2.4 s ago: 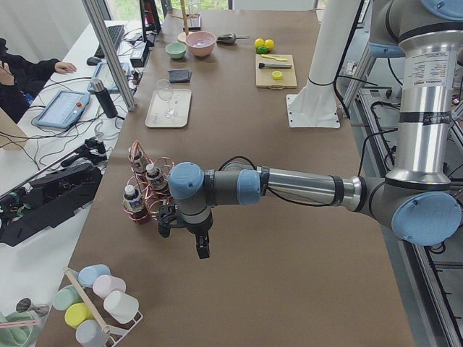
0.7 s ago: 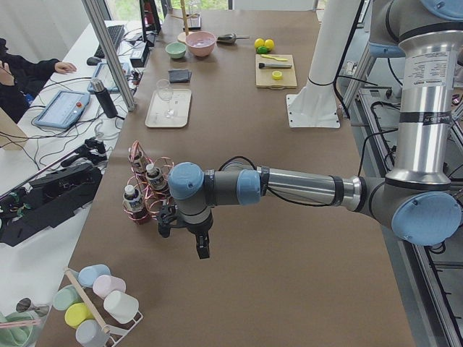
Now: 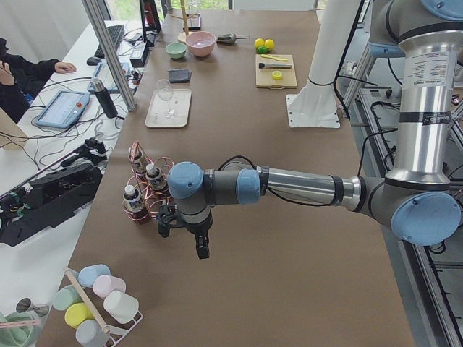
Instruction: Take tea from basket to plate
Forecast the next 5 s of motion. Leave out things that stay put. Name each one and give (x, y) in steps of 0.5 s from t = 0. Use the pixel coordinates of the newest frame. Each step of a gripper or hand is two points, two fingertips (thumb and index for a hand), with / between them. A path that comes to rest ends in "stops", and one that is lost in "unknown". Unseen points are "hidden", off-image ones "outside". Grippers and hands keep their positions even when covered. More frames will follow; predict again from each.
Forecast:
copper wire basket: (150, 187) (150, 187) (150, 187) (150, 187) (150, 187) (150, 187) (150, 187) (150, 187) (151, 184) (152, 178) (154, 172)
tea bottle: (140, 165) (140, 165) (140, 165) (140, 165) (140, 165) (140, 165) (140, 165) (140, 165) (140, 163) (141, 156) (142, 149)
tea bottle: (135, 205) (135, 205) (135, 205) (135, 205) (135, 205) (135, 205) (135, 205) (135, 205) (135, 202) (135, 195) (135, 187)
tea bottle: (158, 182) (158, 182) (158, 182) (158, 182) (158, 182) (158, 182) (158, 182) (158, 182) (159, 180) (161, 173) (162, 166)
robot's left gripper: (205, 254)/(204, 228) (198, 249)/(199, 223) (179, 237)/(191, 213) (161, 213)/(182, 197) (131, 190)/(158, 183) (117, 171)/(145, 167) (124, 163)/(151, 159) (127, 159)/(153, 155) (130, 156)/(152, 154) (136, 154)/(142, 153) (133, 139)/(139, 139)

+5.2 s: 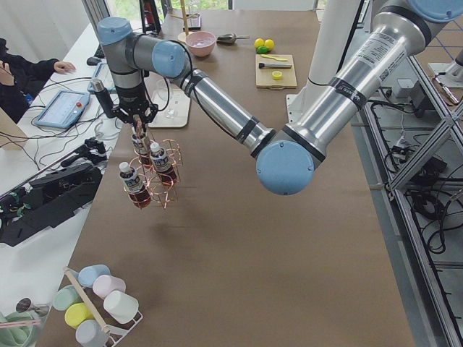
copper wire basket: (154, 170) (179, 154) (205, 138) (228, 122) (230, 116) (231, 109) (233, 103) (234, 101) (234, 102) stops
tea bottle: (143, 147) (168, 133) (193, 119) (216, 106) (217, 99) (218, 92) (220, 86) (221, 82) (223, 84) (224, 88) (224, 88)
tea bottle: (135, 185) (162, 169) (190, 152) (216, 137) (218, 129) (221, 121) (223, 114) (226, 110) (227, 111) stops
tea bottle: (163, 163) (188, 147) (213, 132) (235, 117) (236, 110) (238, 104) (239, 98) (241, 93) (242, 95) stops
human hand on the right: (65, 72)/(74, 70) outside outside outside outside outside (16, 83)/(21, 87) (44, 77)/(50, 78) (55, 75)/(63, 76) stops
robot's left gripper: (139, 131)/(146, 131) (161, 106)/(168, 106) (190, 97)/(196, 97) (211, 89)/(216, 88) (221, 77)/(226, 76) (227, 73)/(232, 72) (233, 70)/(237, 69) (231, 66)/(236, 65) (231, 68)/(235, 67) stops
robot's right gripper: (251, 2)/outside (252, 1)/outside (248, 2)/outside (238, 8)/(241, 2) (228, 17)/(233, 12) (224, 37)/(230, 32) (226, 52)/(232, 46) (221, 58)/(229, 53) (218, 65)/(227, 59) (216, 67)/(225, 62) (219, 74)/(227, 69)

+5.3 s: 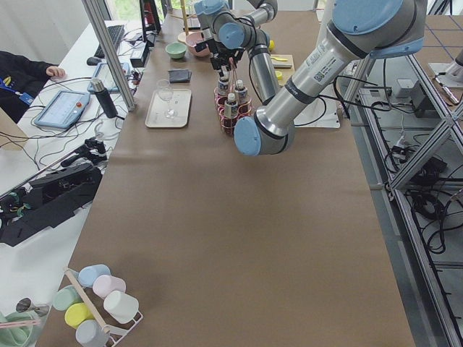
copper wire basket: (234, 106) (233, 106) (233, 105) (233, 103) (232, 102) (232, 103) (232, 105) (225, 113) (208, 132) (191, 150) (180, 163)
tea bottle: (224, 88) (223, 87) (221, 85) (212, 75) (203, 65) (191, 66) (180, 71) (173, 74) hidden hidden hidden
tea bottle: (231, 114) (228, 114) (225, 114) (226, 113) (226, 112) (227, 114) (227, 117) (220, 127) (201, 146) (183, 166) (170, 180)
tea bottle: (241, 98) (241, 98) (240, 98) (240, 97) (240, 96) (239, 97) (239, 99) (232, 108) (216, 126) (200, 144) (189, 158)
robot's left gripper: (231, 70)/(235, 69) (231, 70)/(236, 69) (231, 70)/(236, 69) (231, 70)/(236, 69) (231, 69)/(236, 67) (228, 63)/(233, 62) (228, 70)/(233, 69) (224, 79)/(229, 77) (213, 93)/(218, 91) (189, 110)/(196, 109) (178, 124)/(185, 123)
robot's right gripper: (224, 78)/(231, 73) (228, 81)/(233, 77) (228, 79)/(231, 77) (217, 58)/(221, 57) (207, 44)/(211, 43) (194, 57)/(198, 56) (183, 62)/(185, 60) (177, 63)/(179, 61) (178, 67)/(179, 64) (179, 69)/(180, 66) (180, 70)/(180, 67)

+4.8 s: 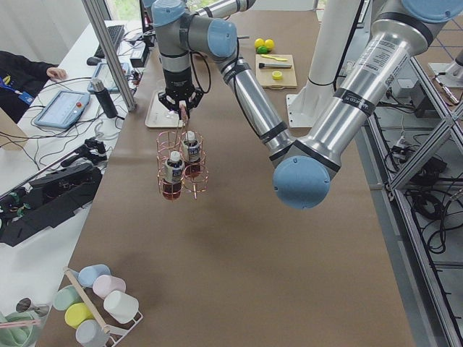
copper wire basket: (182, 159) (177, 167) (172, 175) (168, 183) stops
tea bottle: (173, 176) (166, 184) (159, 192) (153, 200) (150, 200) stops
tea bottle: (192, 154) (186, 162) (180, 169) (175, 176) (173, 177) stops
human hand on the right: (56, 76)/(64, 77) (56, 76)/(64, 77) (56, 76)/(64, 77) (54, 76)/(62, 77) (36, 75)/(42, 78) (17, 74)/(21, 78) (3, 73)/(5, 76) (6, 68)/(3, 63) stops
robot's left gripper: (182, 117)/(189, 116) (172, 131)/(178, 130) (155, 144)/(161, 144) (143, 153)/(150, 153) (138, 154)/(144, 155) (132, 159)/(139, 159) (130, 160)/(141, 161) (128, 160)/(152, 158) (130, 163)/(155, 153) (134, 168)/(153, 149) (140, 191)/(149, 168)
robot's right gripper: (179, 69)/(180, 67) (180, 70)/(181, 68) (180, 70)/(181, 67) (179, 70)/(180, 65) (183, 55)/(184, 50) (207, 28)/(207, 23) (243, 8)/(241, 3) outside outside outside outside

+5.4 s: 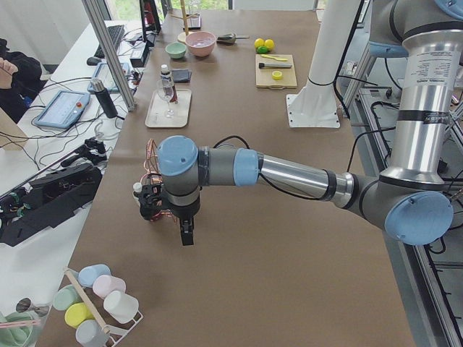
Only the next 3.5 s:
human hand on the right: (5, 66)/(1, 61) (24, 67)/(23, 63) (43, 69)/(46, 66) (60, 70)/(66, 69) stops
robot's left gripper: (182, 234)/(182, 207) (203, 258)/(200, 231) (206, 256)/(204, 229) (205, 253)/(204, 227) stops
robot's right gripper: outside (254, 3)/outside stops

